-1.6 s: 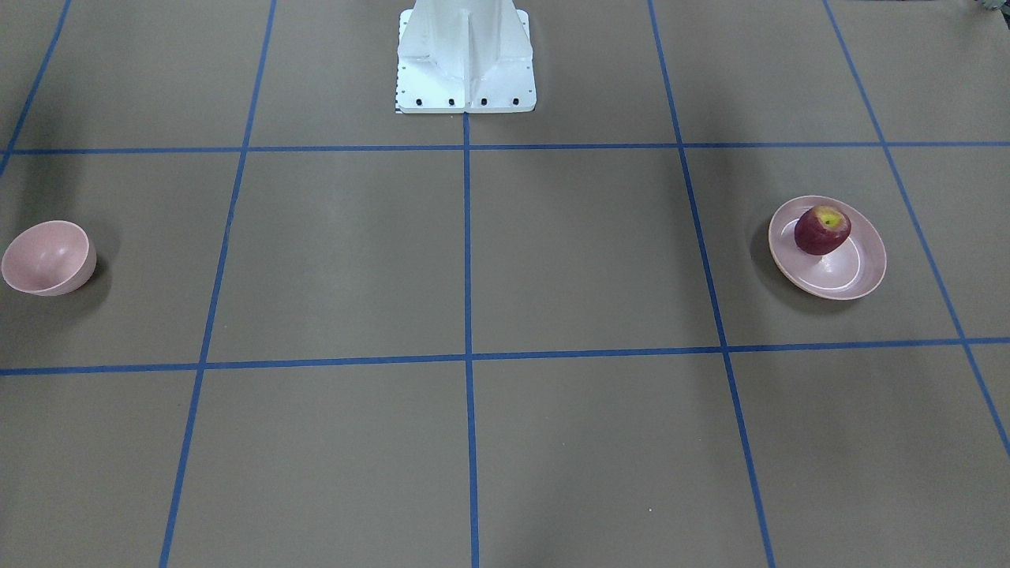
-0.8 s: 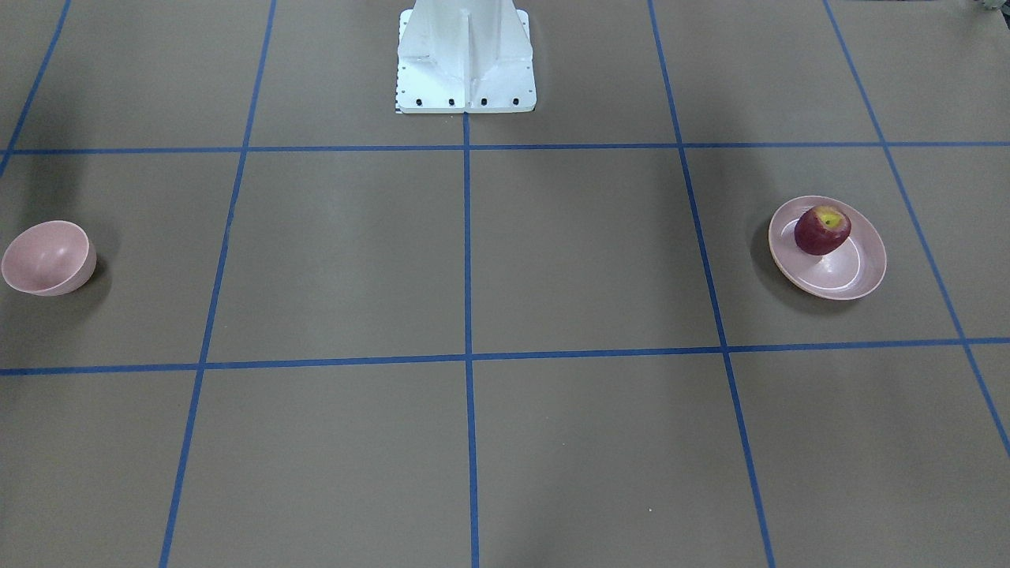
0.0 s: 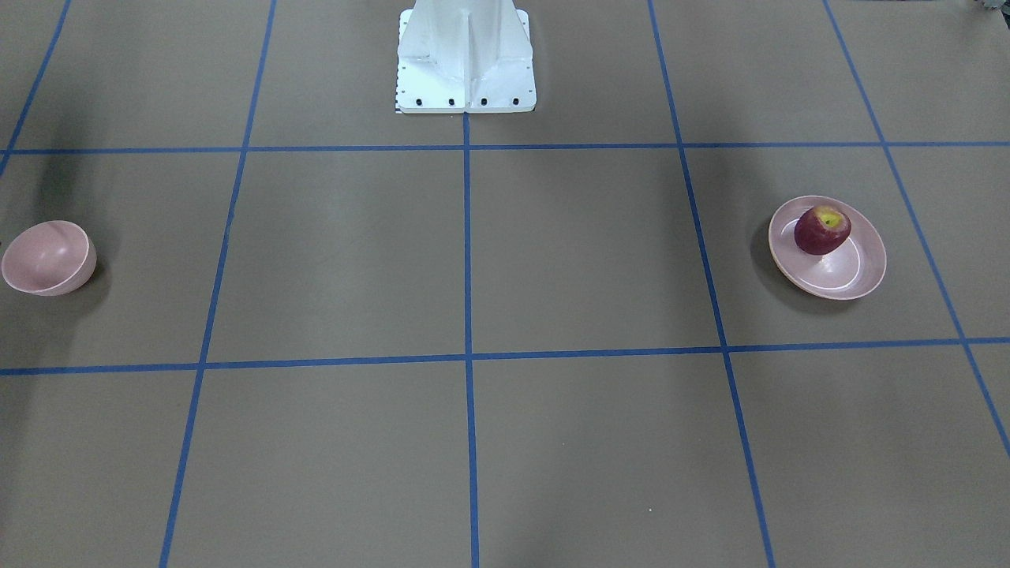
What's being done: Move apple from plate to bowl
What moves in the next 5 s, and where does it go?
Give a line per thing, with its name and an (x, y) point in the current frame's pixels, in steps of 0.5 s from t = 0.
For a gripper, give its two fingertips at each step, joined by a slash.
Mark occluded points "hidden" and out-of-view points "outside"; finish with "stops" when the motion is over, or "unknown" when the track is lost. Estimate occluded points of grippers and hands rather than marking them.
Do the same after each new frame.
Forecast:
small pink bowl: (49, 259) (49, 259) (49, 259) (74, 262) (138, 264) (265, 254) (392, 244) (454, 241) (460, 242) (466, 244) (468, 245)
robot's right gripper: outside (23, 258)/outside (26, 261)/outside (23, 261)/(21, 261) (98, 281)/(96, 281) (248, 287)/(246, 288) (382, 249)/(379, 249) (427, 235)/(425, 235) (430, 236)/(427, 236) (432, 239)/(430, 239) (445, 242)/(423, 241)

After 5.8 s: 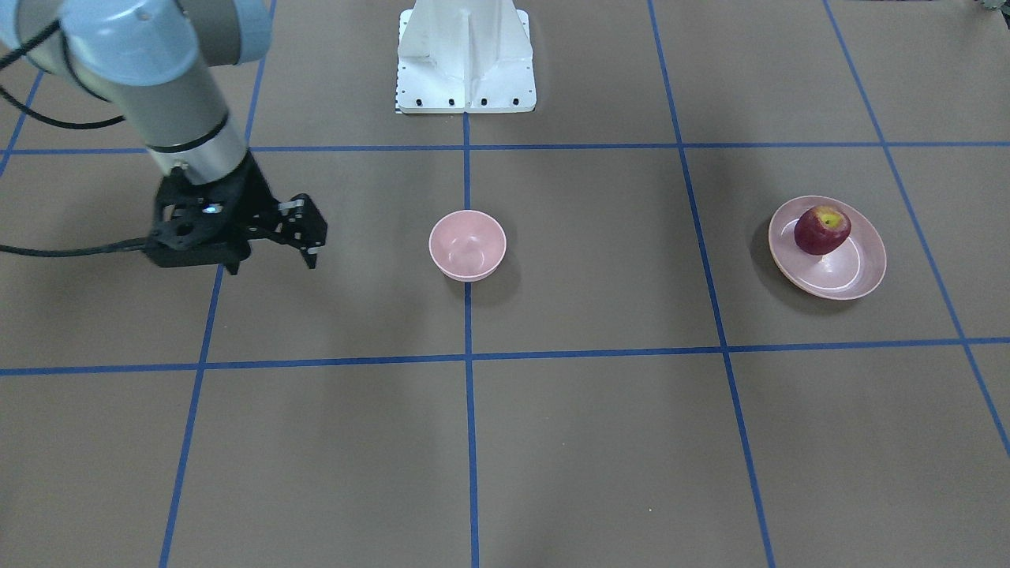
red apple: (822, 230) (822, 230) (822, 230) (822, 230) (822, 230) (822, 230) (822, 230) (820, 229) (811, 218) (724, 214) (634, 215)
robot's left gripper: outside outside/(994, 221) (936, 248)/(871, 235) (883, 242)/(823, 232) (865, 237)/(809, 226) (860, 236)/(805, 225) (855, 245)/(802, 234) (842, 251)/(795, 240) (828, 237)/(786, 225) (778, 236)/(728, 229) (612, 227)/(560, 228)
robot's right gripper: (312, 261)/(241, 267) (62, 275)/outside outside outside stops

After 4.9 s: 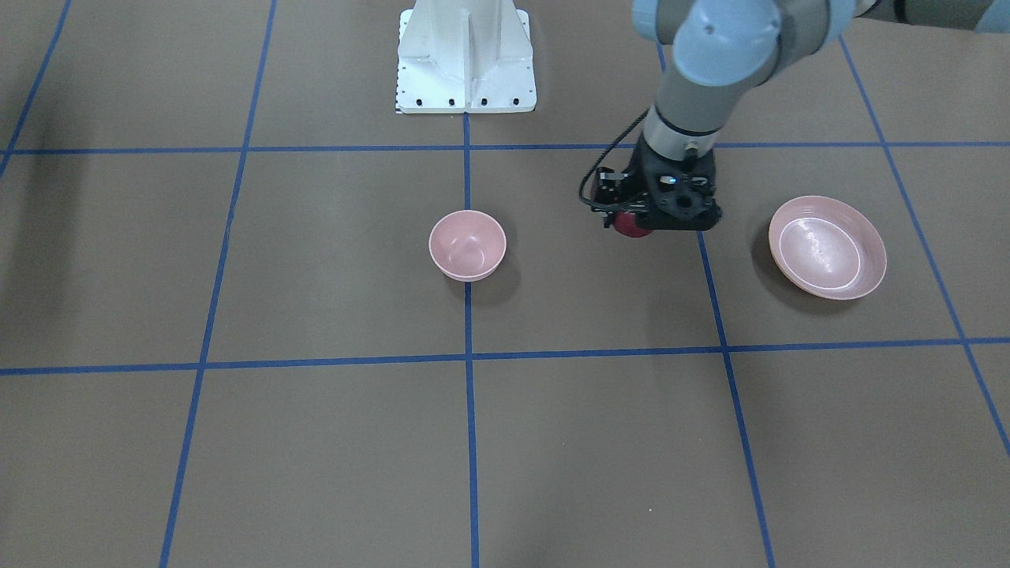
red apple: (634, 215) hidden hidden hidden hidden hidden (466, 249) stops
robot's left gripper: (664, 227)/(612, 226) (519, 237)/(468, 242) (480, 253)/(433, 257) (494, 246)/(448, 249) (492, 243)/(446, 246) (490, 243)/(444, 245) (490, 242)/(435, 244) (527, 237)/(467, 237) (707, 240)/(642, 230) (983, 246)/(906, 233) outside

